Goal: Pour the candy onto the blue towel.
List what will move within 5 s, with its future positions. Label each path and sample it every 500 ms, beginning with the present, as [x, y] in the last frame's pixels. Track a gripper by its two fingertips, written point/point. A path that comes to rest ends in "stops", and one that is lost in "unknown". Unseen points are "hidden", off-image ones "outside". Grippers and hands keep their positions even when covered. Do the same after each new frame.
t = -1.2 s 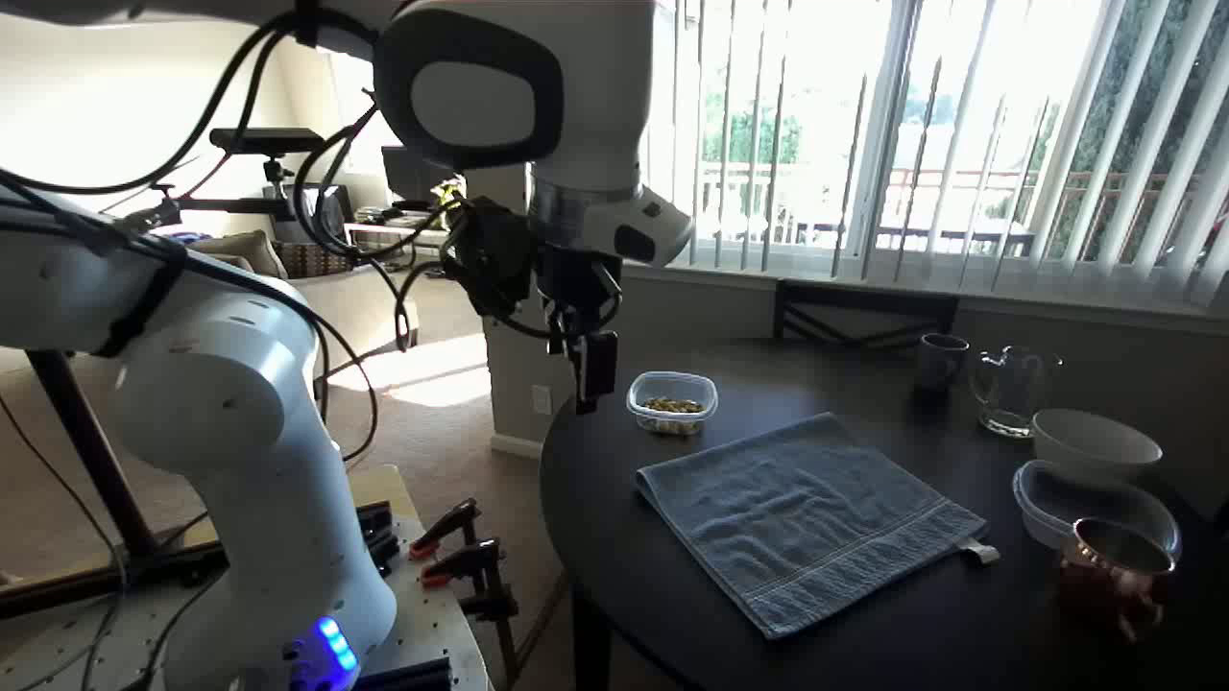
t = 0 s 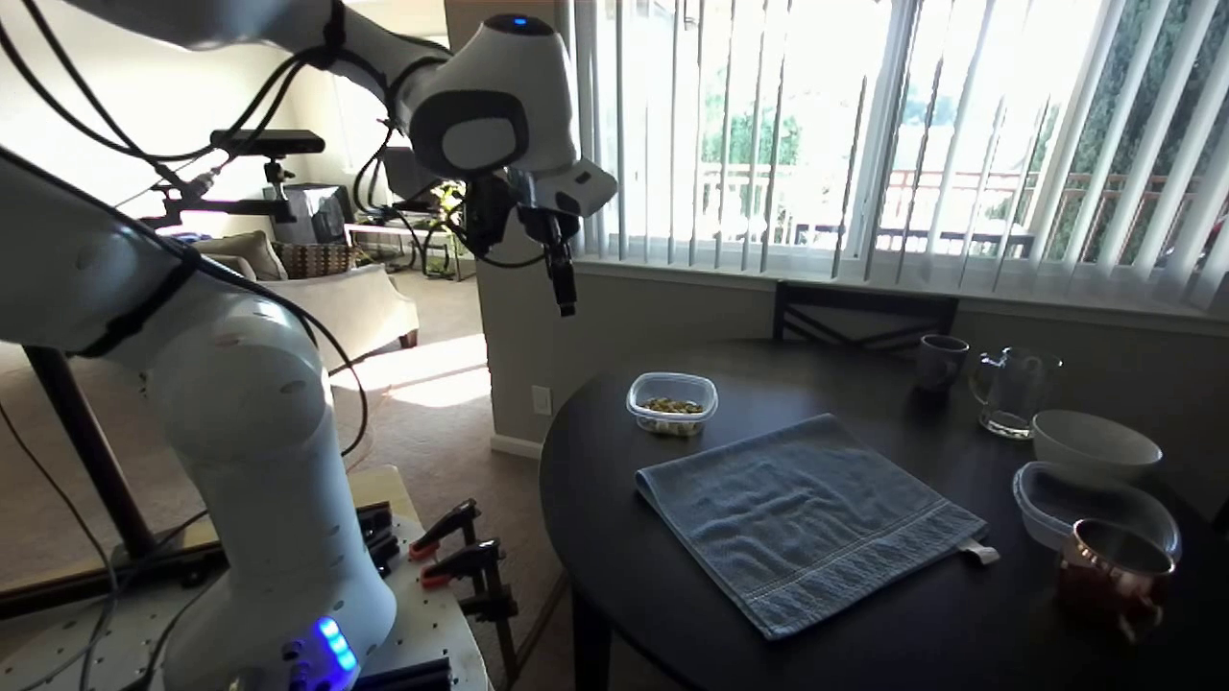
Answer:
clear plastic container: [672, 403] [672, 403] [672, 403] [672, 403] [672, 403] [672, 403] [672, 403] [673, 403] [680, 401] [688, 399] [708, 388]
gold-wrapped candy: [672, 413] [672, 413] [672, 413] [672, 413] [672, 413] [672, 413] [672, 413] [673, 413] [680, 411] [688, 410] [708, 400]
gripper: [567, 313]/[559, 276] [601, 340]/[605, 306] [661, 378]/[672, 345] [640, 378]/[648, 356] [634, 392]/[639, 368] [628, 402]/[627, 375] [639, 409]/[640, 381] [667, 434]/[666, 406] [678, 434]/[678, 419] [690, 422]/[690, 421] [709, 414]/[709, 412]

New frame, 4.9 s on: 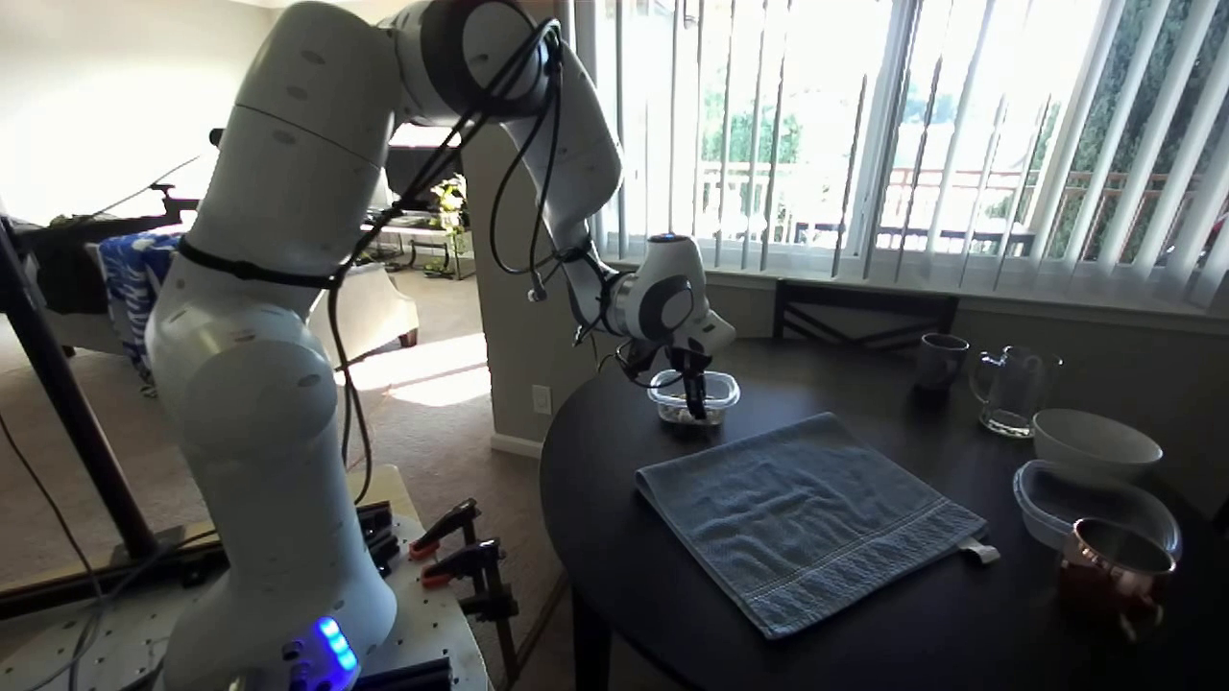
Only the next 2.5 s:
clear plastic container: [693, 397] [748, 364] [778, 342] [806, 343] [871, 394] [885, 390]
gold-wrapped candy: [693, 409] [749, 375] [780, 355] [807, 368] [849, 458] [828, 507]
gripper: [700, 421]/[700, 419] [759, 379]/[759, 378] [796, 334]/[796, 334] [818, 316]/[818, 317] [879, 365]/[880, 367] [872, 337]/[874, 339]

